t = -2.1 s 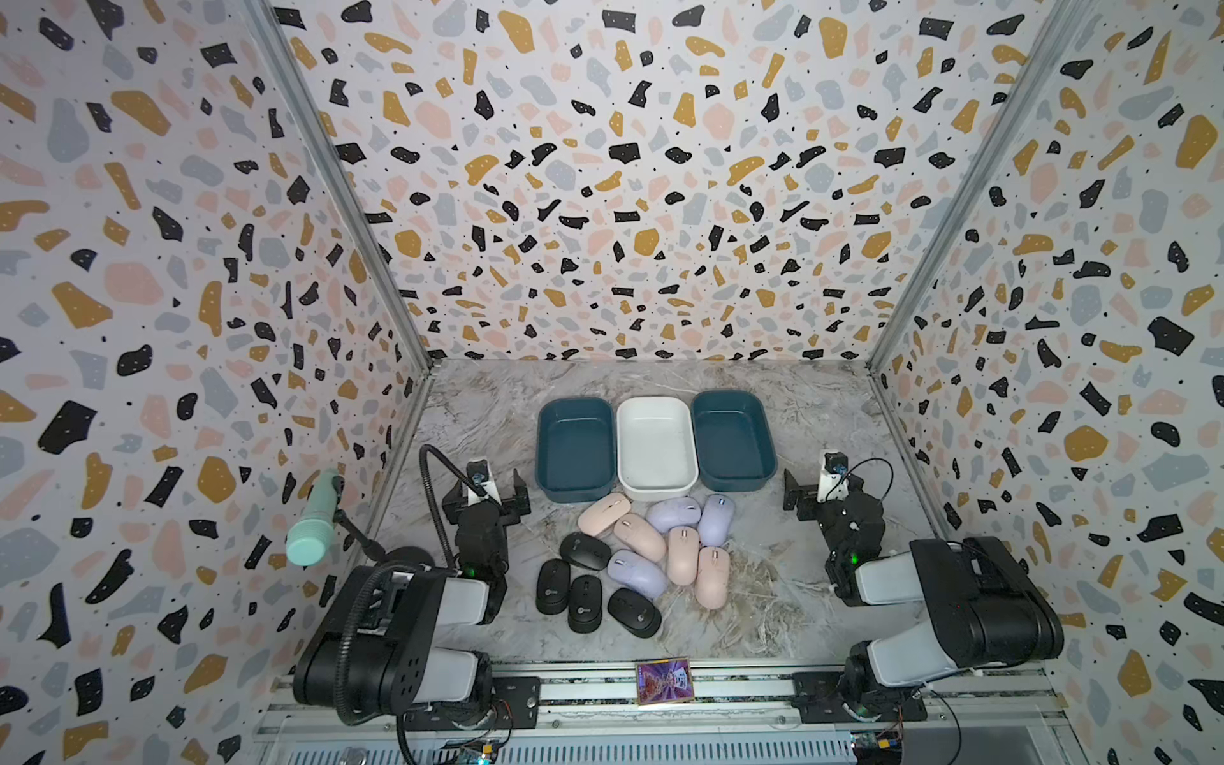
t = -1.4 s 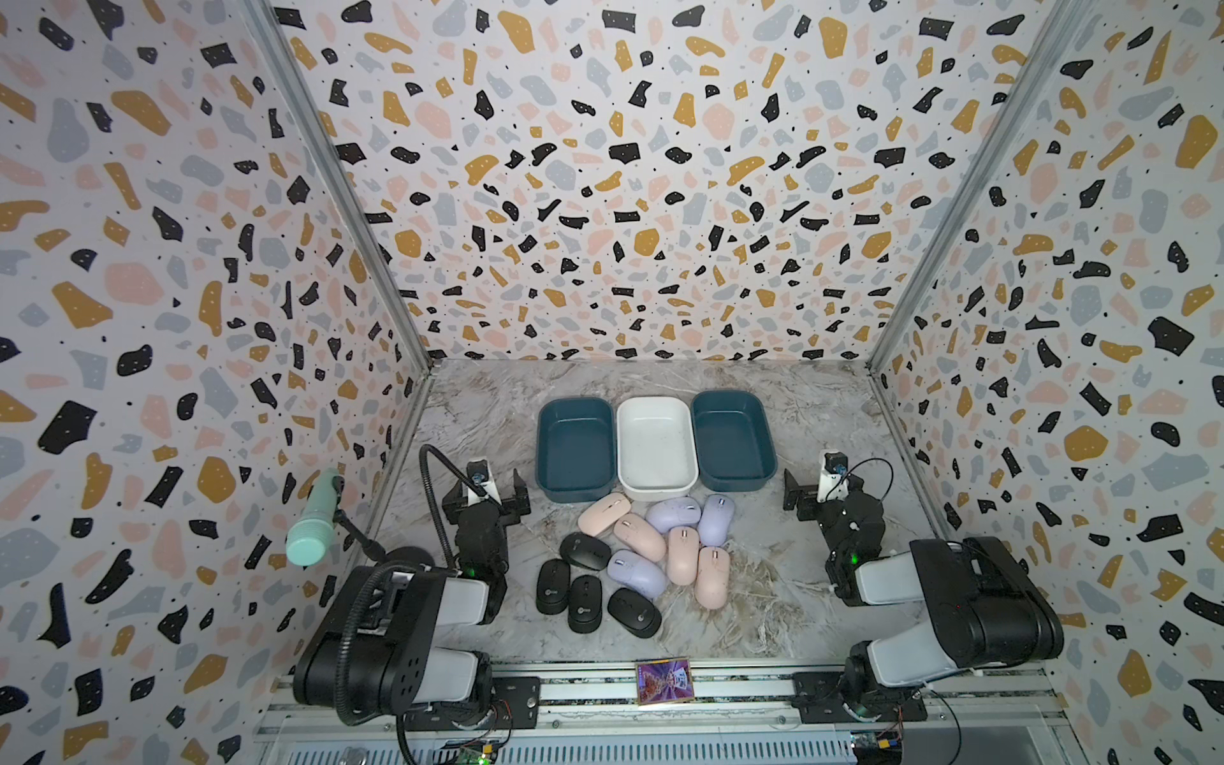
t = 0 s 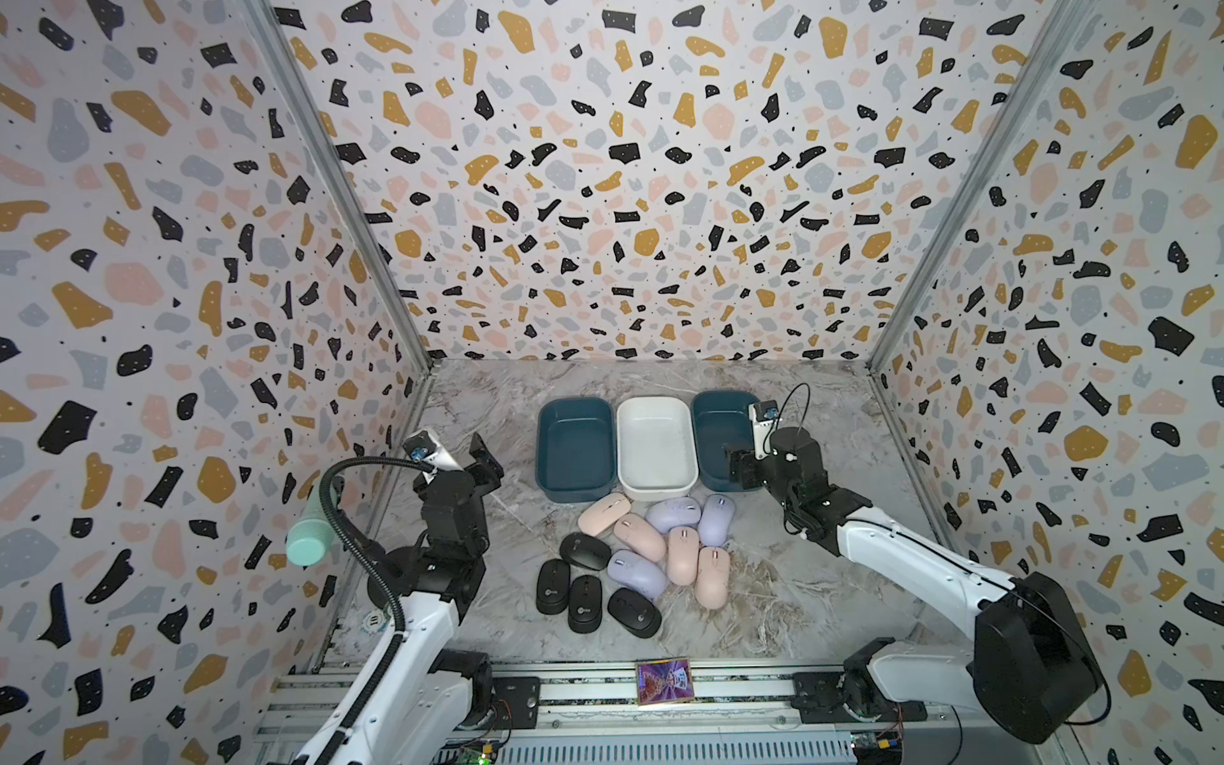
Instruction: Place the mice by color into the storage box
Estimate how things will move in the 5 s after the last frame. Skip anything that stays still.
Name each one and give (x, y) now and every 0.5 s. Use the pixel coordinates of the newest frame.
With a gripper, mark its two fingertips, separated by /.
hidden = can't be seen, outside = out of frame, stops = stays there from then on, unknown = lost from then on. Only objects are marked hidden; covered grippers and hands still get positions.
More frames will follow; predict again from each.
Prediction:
lavender mouse: (717, 518) (717, 518) (717, 518) (717, 518) (717, 518) (717, 518) (717, 518) (719, 517) (729, 513) (738, 509) (737, 482)
robot's left gripper: (439, 457)/(476, 437) (480, 465)/(515, 450) (517, 450)/(555, 445) (521, 447)/(558, 443) (525, 448)/(562, 444) (526, 448)/(563, 444) (526, 448)/(564, 445) (526, 447)/(564, 444) (527, 448)/(564, 445) (528, 447)/(566, 443) (531, 427)/(569, 424)
robot's right gripper: (727, 447)/(766, 440) (698, 501)/(739, 502) (700, 514)/(741, 523) (705, 519)/(744, 528) (706, 515)/(744, 523) (707, 513)/(743, 519) (709, 513)/(741, 518) (712, 515)/(739, 518) (716, 508)/(744, 512) (724, 503)/(753, 505) (727, 460)/(755, 463)

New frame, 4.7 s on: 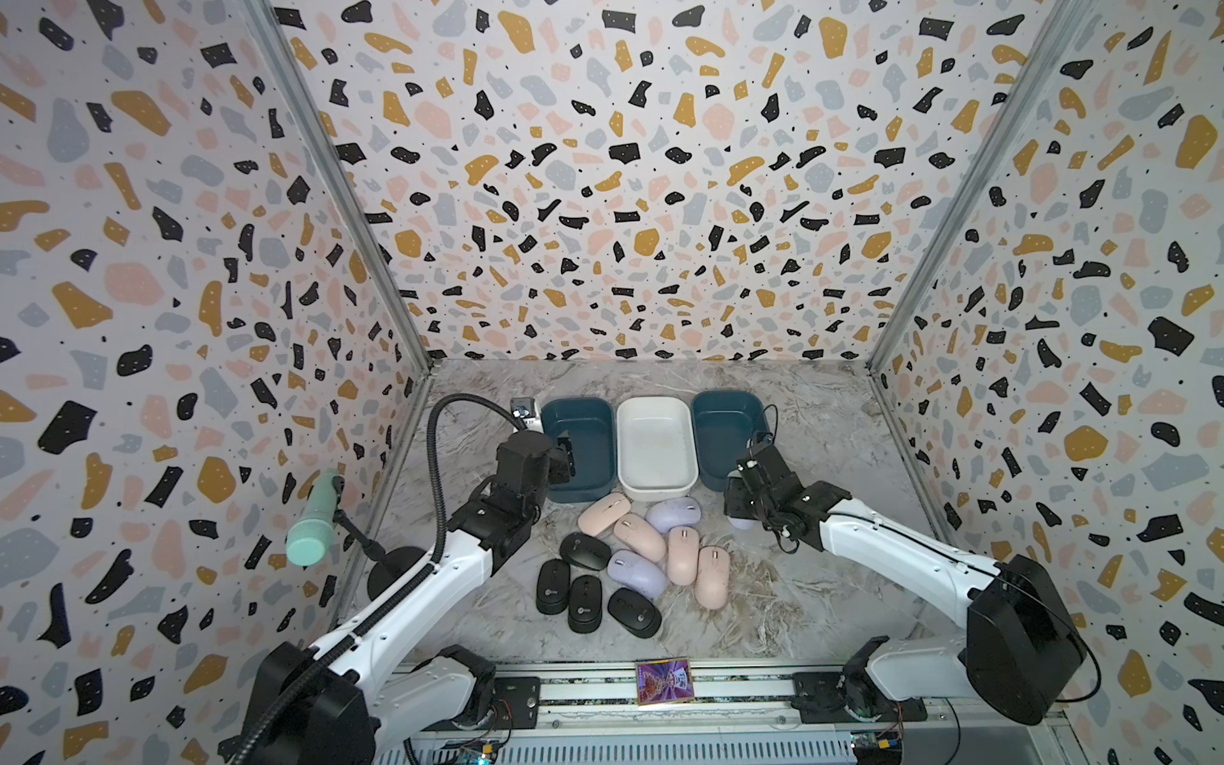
lavender mouse: (742, 507) (734, 466) (727, 441) (723, 440) (719, 439) stops
robot's left gripper: (528, 438)/(566, 435) (533, 422)/(571, 419) (533, 413)/(571, 412) (536, 415)/(574, 414) (534, 409)/(573, 407) (534, 407)/(573, 405) (533, 406)/(571, 404) (525, 411)/(564, 408) (502, 451)/(542, 444) stops
robot's right gripper: (727, 491)/(756, 494) (720, 448)/(747, 449) (710, 426)/(735, 426) (707, 425)/(731, 425) (705, 428)/(729, 428) (698, 431)/(723, 431) (700, 420)/(730, 421) (688, 440)/(720, 432) (658, 524)/(684, 503) (639, 576)/(662, 548) (634, 593)/(656, 564)

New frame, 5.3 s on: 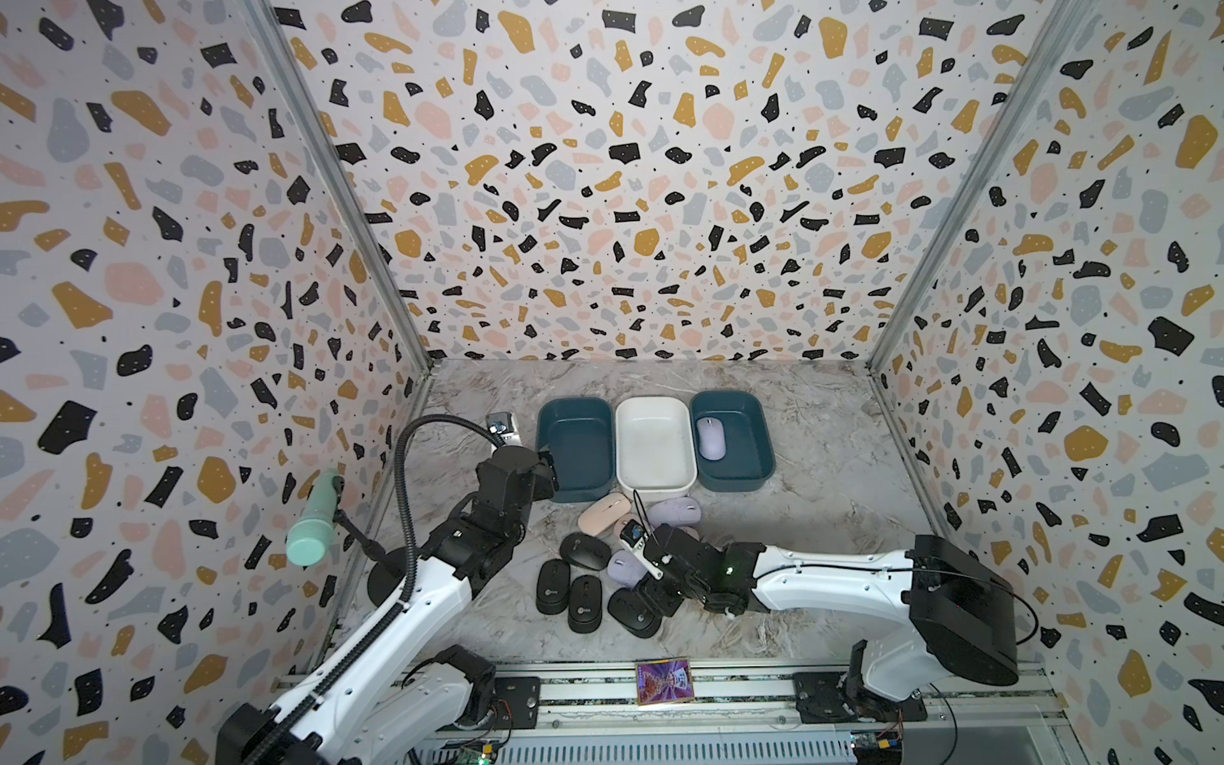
robot's right gripper: (635, 591)/(656, 563) (633, 592)/(655, 565) (631, 586)/(653, 560) (627, 584)/(648, 558) (623, 582)/(645, 557) (621, 581)/(643, 556) (619, 581)/(641, 555) (619, 581)/(640, 555) (616, 578)/(635, 554) (622, 573)/(641, 550) (622, 558)/(642, 536)

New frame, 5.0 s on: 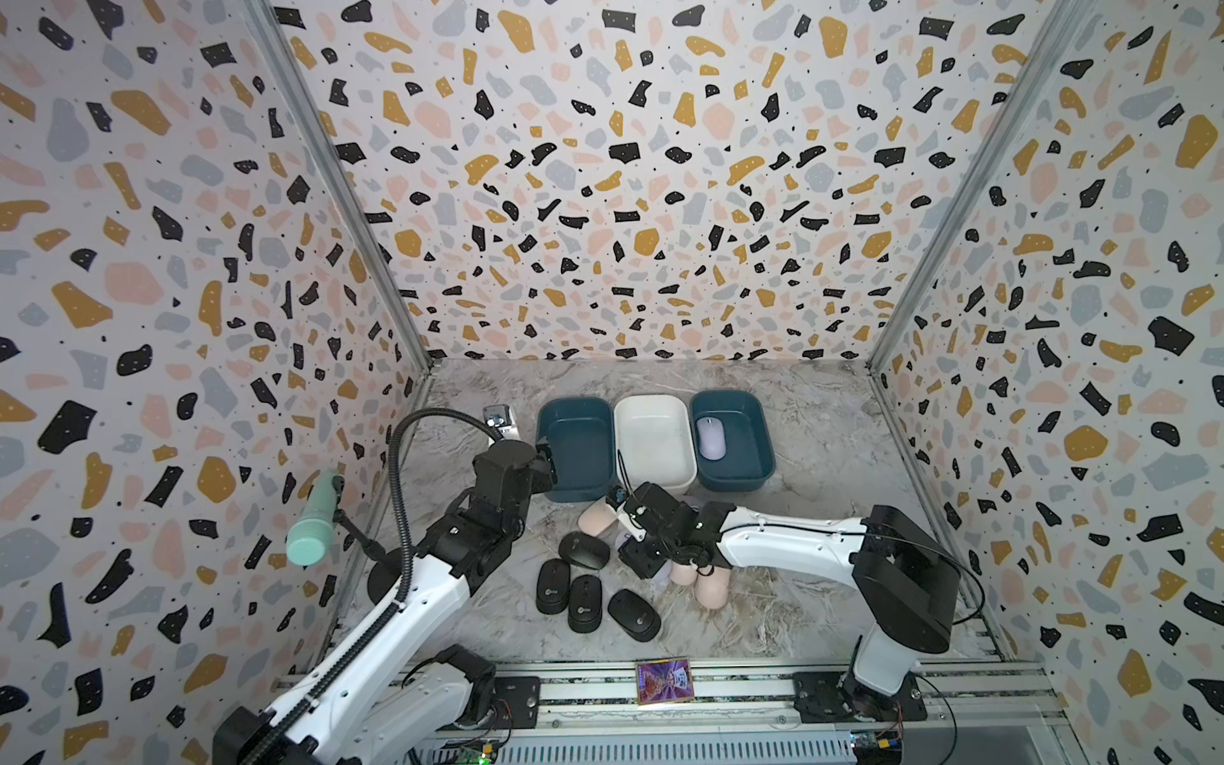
lavender mouse: (645, 551) (652, 530) (660, 508) (703, 460) (732, 436) stops
robot's right gripper: (622, 558)/(642, 536) (623, 539)/(644, 519) (635, 515)/(657, 499) (679, 458)/(703, 450) (723, 424)/(748, 422) (721, 427)/(746, 426) (718, 428)/(742, 428) (715, 424)/(744, 424) (720, 414)/(752, 412) (695, 485)/(723, 472) (683, 528)/(710, 513)

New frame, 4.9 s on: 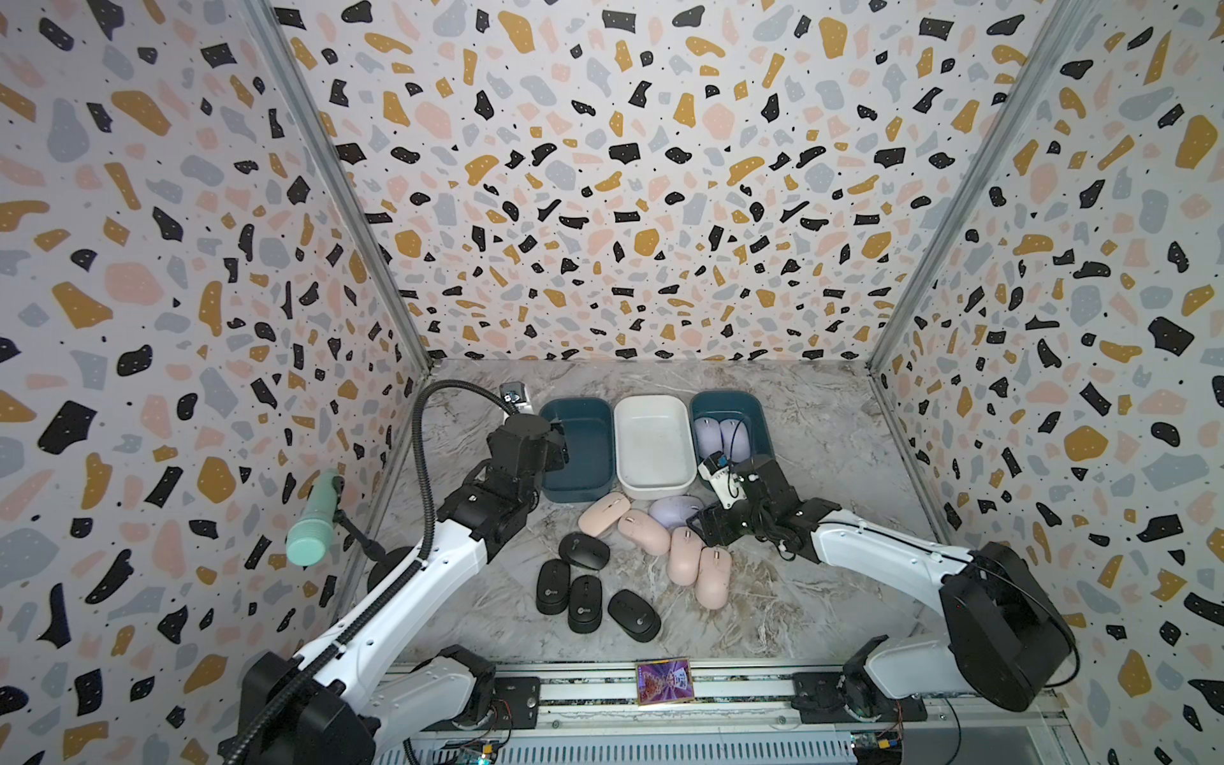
lavender mouse: (677, 511) (675, 511) (673, 511) (660, 513) (658, 513) (656, 511) (652, 509) (654, 509) (656, 509) (658, 509) (665, 500)
robot's right gripper: (687, 524)/(714, 509) (675, 528)/(702, 512) (669, 525)/(698, 506) (661, 540)/(686, 518) (655, 524)/(681, 502) (650, 527)/(675, 504) (651, 526)/(670, 507) (653, 528)/(672, 510) (657, 527)/(675, 510) (660, 530)/(680, 513) (665, 520)/(686, 503)

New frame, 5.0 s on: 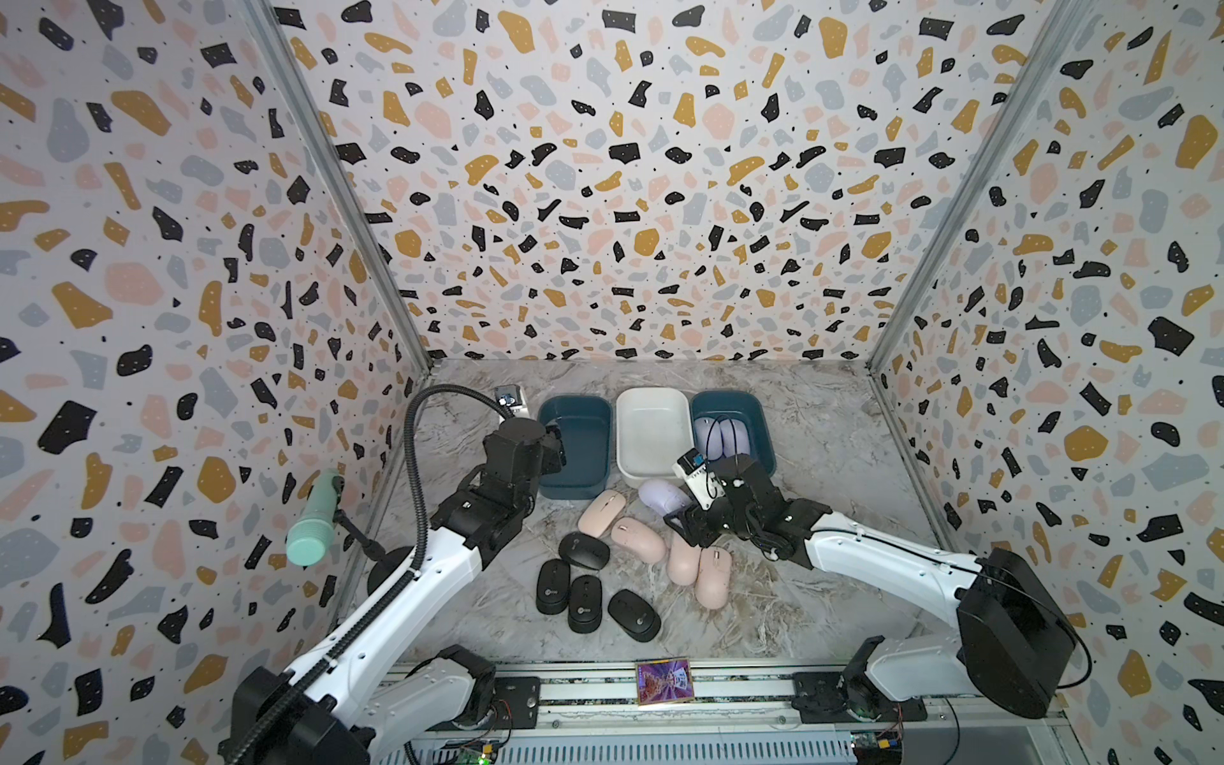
lavender mouse: (665, 499) (701, 467) (725, 432) (734, 429) (734, 432) (733, 436) (728, 459) stops
robot's right gripper: (666, 519)/(687, 503) (696, 488)/(719, 479) (719, 448)/(744, 445) (724, 441)/(749, 440) (722, 443)/(747, 442) (721, 442)/(748, 440) (723, 429)/(755, 428) (695, 526)/(729, 517) (709, 578)/(750, 575) (699, 575)/(740, 571) (700, 577)/(740, 573)

